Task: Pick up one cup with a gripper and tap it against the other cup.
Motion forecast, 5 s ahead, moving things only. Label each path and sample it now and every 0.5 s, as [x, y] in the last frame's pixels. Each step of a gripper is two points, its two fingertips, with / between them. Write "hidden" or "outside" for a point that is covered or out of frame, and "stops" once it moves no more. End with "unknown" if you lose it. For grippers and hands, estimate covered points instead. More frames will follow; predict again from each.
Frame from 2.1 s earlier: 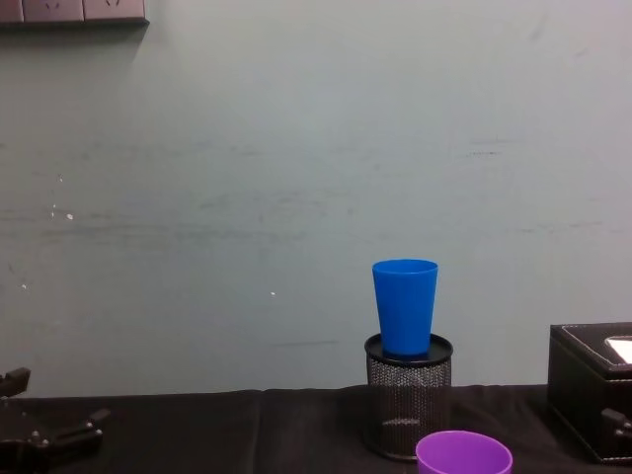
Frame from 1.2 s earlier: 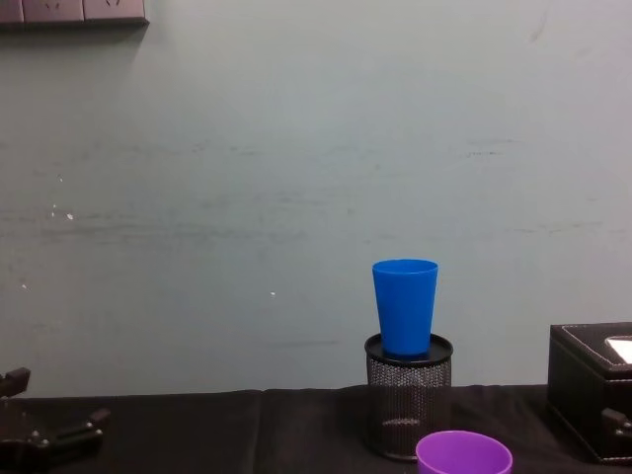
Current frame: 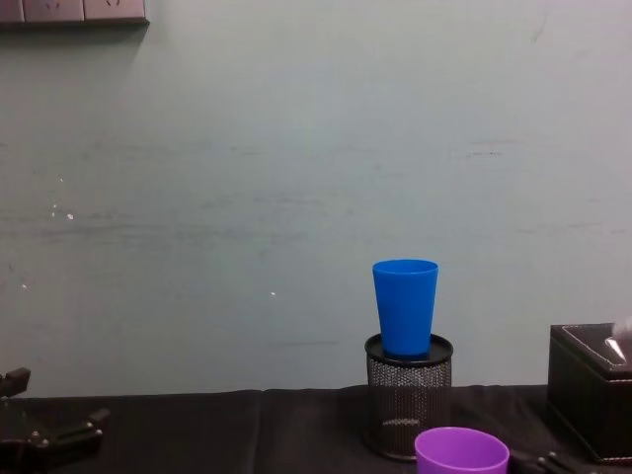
purple plastic cup: [461, 463] [452, 462] [459, 430] [466, 398] [475, 379] stops
robot's right gripper: outside/[508, 462] outside/[468, 457] outside/[461, 449] [412, 393]/[466, 369] [422, 360]/[476, 338] stops

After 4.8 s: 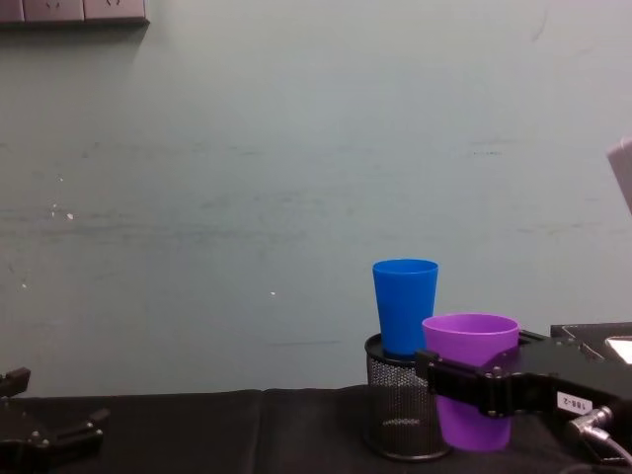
purple plastic cup: [472, 381] [472, 381] [472, 381] [472, 381] [472, 381] [472, 381] [450, 361] [433, 340] [427, 330] stops
robot's right gripper: [420, 362]/[474, 340] [420, 362]/[474, 340] [420, 362]/[474, 340] [420, 362]/[474, 340] [420, 362]/[474, 340] [420, 362]/[473, 340] [407, 340]/[458, 325] [389, 326]/[437, 314] [385, 312]/[432, 301] stops

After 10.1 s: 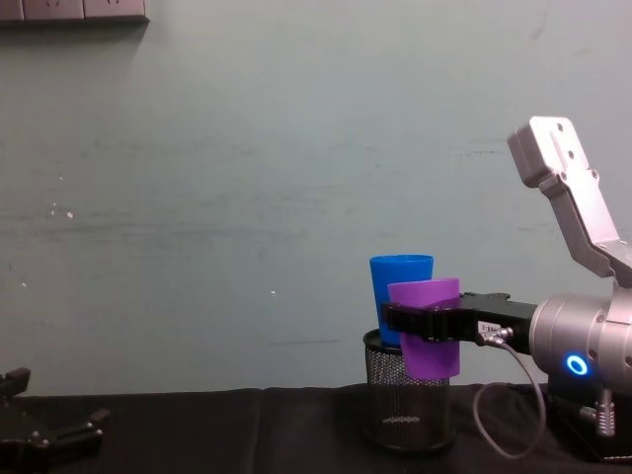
purple plastic cup: [427, 328] [427, 328] [427, 328] [427, 328] [427, 328] [427, 328] [429, 336] [443, 378] [453, 416] [449, 436] [446, 455]
robot's right gripper: [386, 312]/[432, 301] [386, 312]/[432, 301] [386, 312]/[432, 301] [386, 312]/[432, 301] [386, 312]/[432, 301] [386, 312]/[432, 301] [386, 312]/[432, 301] [397, 325]/[444, 313] [402, 411]/[454, 391] [385, 454]/[453, 425] [444, 349]/[521, 333]

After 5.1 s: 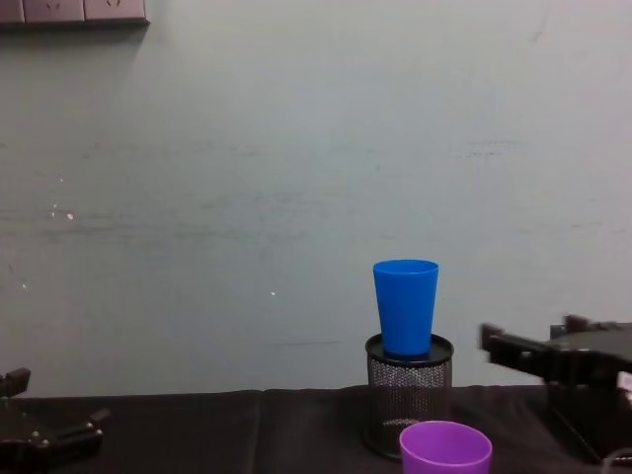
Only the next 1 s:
robot's right gripper: [478, 337]/[557, 324] [537, 374]/[621, 363] [537, 372]/[620, 360]

